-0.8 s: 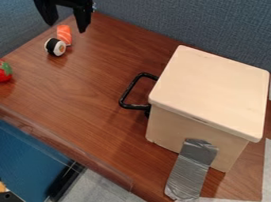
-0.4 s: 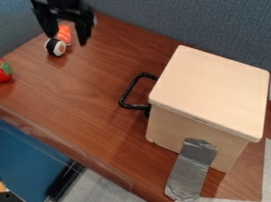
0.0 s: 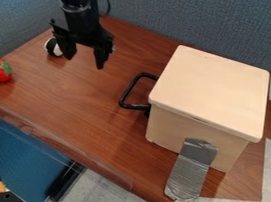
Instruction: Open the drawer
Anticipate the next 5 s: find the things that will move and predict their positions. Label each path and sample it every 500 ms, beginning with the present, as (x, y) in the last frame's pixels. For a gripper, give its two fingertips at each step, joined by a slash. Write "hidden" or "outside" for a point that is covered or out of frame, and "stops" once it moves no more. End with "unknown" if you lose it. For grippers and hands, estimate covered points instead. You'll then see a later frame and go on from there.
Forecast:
wooden drawer with red front and black handle: (194, 105) (194, 105) (194, 105) (194, 105) (194, 105) (189, 104) (184, 101) (176, 98) (163, 93) (150, 89) (147, 88)
black robot gripper: (69, 59)/(100, 69) (81, 66)/(112, 73) (94, 74)/(124, 80) (107, 84)/(137, 91) (106, 92)/(136, 99) (109, 97)/(129, 101) (114, 98)/(122, 100) (107, 94)/(114, 96) (95, 89)/(103, 91) (83, 84)/(92, 86) (80, 83)/(89, 84)

